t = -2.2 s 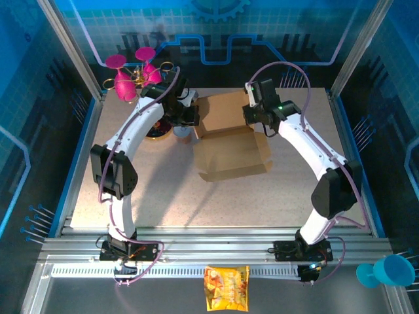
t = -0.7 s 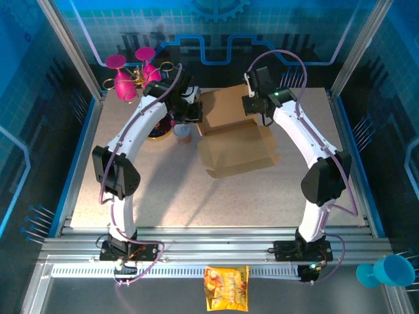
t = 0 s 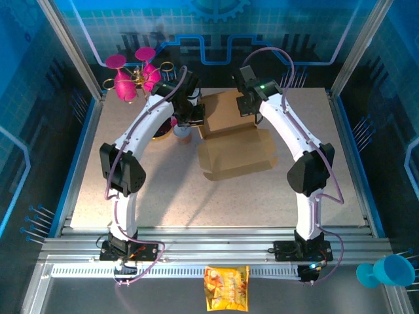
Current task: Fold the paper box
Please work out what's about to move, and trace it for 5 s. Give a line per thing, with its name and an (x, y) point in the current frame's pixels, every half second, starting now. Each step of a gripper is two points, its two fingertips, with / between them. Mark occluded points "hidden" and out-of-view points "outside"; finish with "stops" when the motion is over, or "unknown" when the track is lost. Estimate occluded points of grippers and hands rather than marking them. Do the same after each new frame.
robot's right gripper: (253, 107)/(254, 107) (252, 104)/(255, 103) (250, 106)/(254, 105) (253, 106)/(253, 106) (255, 107)/(255, 107) (251, 111)/(252, 111) (251, 108)/(256, 108) (249, 107)/(254, 107) (251, 108)/(251, 108) (242, 115)/(250, 114) (243, 107)/(250, 106)

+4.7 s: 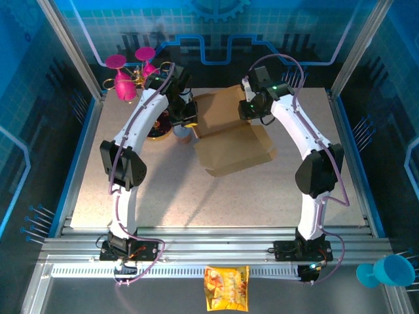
robot's left gripper: (194, 125)/(194, 125) (194, 125)/(194, 125) (194, 126)/(194, 125) (195, 126)/(195, 125) (196, 125)/(197, 125) (194, 125)/(194, 125) (188, 130)/(198, 128) (187, 124)/(199, 119) (192, 124)/(202, 121) (198, 121)/(198, 121) (196, 122)/(197, 122)
robot's right gripper: (243, 115)/(250, 114) (243, 106)/(250, 105) (243, 109)/(248, 108) (247, 111)/(247, 111) (251, 111)/(252, 111) (248, 107)/(249, 107) (251, 112)/(252, 111) stops

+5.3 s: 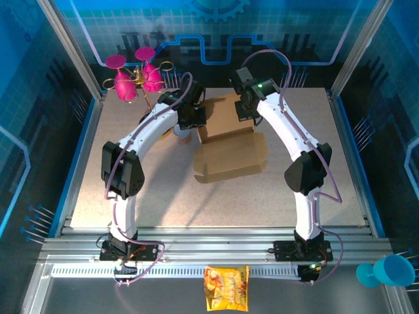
brown cardboard box: (230, 139) (235, 134) (236, 132) (235, 136) (234, 138) (236, 136) (235, 136) (234, 136) (234, 137) (233, 139) (235, 146)
robot's left gripper: (198, 124)/(199, 124) (199, 119)/(199, 119) (197, 120)/(198, 120) (198, 124)/(198, 124) (198, 123)/(199, 123) (199, 123)/(199, 123) (199, 124)/(199, 124) (198, 124)/(198, 124) (198, 123)/(199, 123) (197, 124)/(200, 124) (194, 137)/(206, 135)
robot's right gripper: (251, 114)/(252, 114) (254, 109)/(255, 109) (251, 109)/(254, 108) (244, 109)/(255, 107) (250, 114)/(256, 113) (252, 113)/(253, 113) (250, 113)/(256, 112) (247, 109)/(260, 107) (251, 112)/(251, 112) (252, 113)/(253, 113) (257, 120)/(258, 120)

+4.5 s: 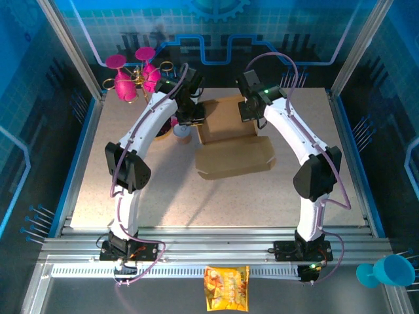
brown cardboard box: (233, 139) (235, 146) (239, 150) (244, 147) (244, 141) (243, 134) (246, 125) (248, 126) (246, 122) stops
robot's left gripper: (197, 124)/(200, 124) (194, 136)/(206, 134) (197, 141)/(209, 138) (183, 153)/(195, 142) (207, 149)/(225, 129) (214, 149)/(222, 146) (223, 154)/(239, 156) (220, 140)/(233, 142) (223, 142)/(240, 148) (233, 141)/(250, 152) (233, 133)/(243, 138)
robot's right gripper: (252, 113)/(253, 113) (257, 120)/(257, 120) (261, 127)/(261, 127) (278, 148)/(278, 148) (268, 163)/(269, 163) (259, 163)/(259, 164) (250, 154)/(250, 155) (247, 157)/(247, 157) stops

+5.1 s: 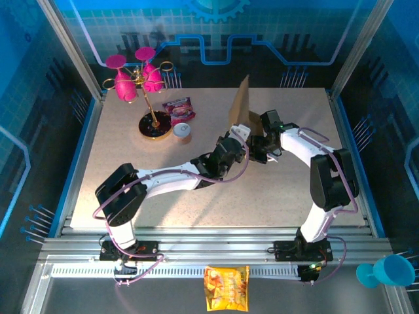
brown cardboard box: (245, 122) (240, 128) (233, 129) (232, 145) (231, 155) (231, 155) (228, 153) (227, 151) (227, 151) (227, 150) (226, 147)
robot's left gripper: (235, 133)/(241, 137) (223, 129)/(224, 129) (207, 127)/(208, 127) (209, 143)/(209, 143) (209, 142)/(209, 143) (208, 142)/(208, 143) (206, 140)/(206, 140) (199, 139)/(203, 140) (200, 142)/(202, 142) (202, 139)/(202, 139) (205, 124)/(205, 124)
robot's right gripper: (246, 156)/(246, 157) (251, 132)/(251, 157) (267, 119)/(277, 126) (257, 118)/(266, 114) (258, 130)/(266, 127) (255, 135)/(260, 135) (253, 134)/(253, 134) (253, 131)/(253, 131) (252, 131)/(253, 131) (253, 136)/(253, 136) (253, 126)/(253, 126)

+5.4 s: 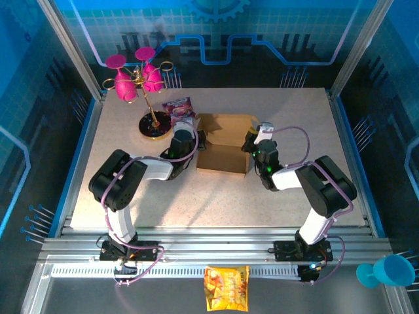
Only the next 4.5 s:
brown cardboard box: (225, 144) (225, 150) (228, 157) (225, 162) (231, 158) (234, 154) (235, 154) (235, 154) (233, 157) (229, 162)
robot's left gripper: (203, 131)/(203, 131) (202, 137)/(202, 137) (207, 142)/(207, 142) (209, 144)/(209, 144) stops
robot's right gripper: (250, 130)/(250, 130) (246, 138)/(250, 138) (244, 144)/(257, 147) (247, 150)/(262, 156) (269, 122)/(281, 135) (264, 126)/(272, 140) (258, 130)/(264, 144) (268, 123)/(275, 139) (256, 131)/(261, 145) (251, 139)/(256, 152)

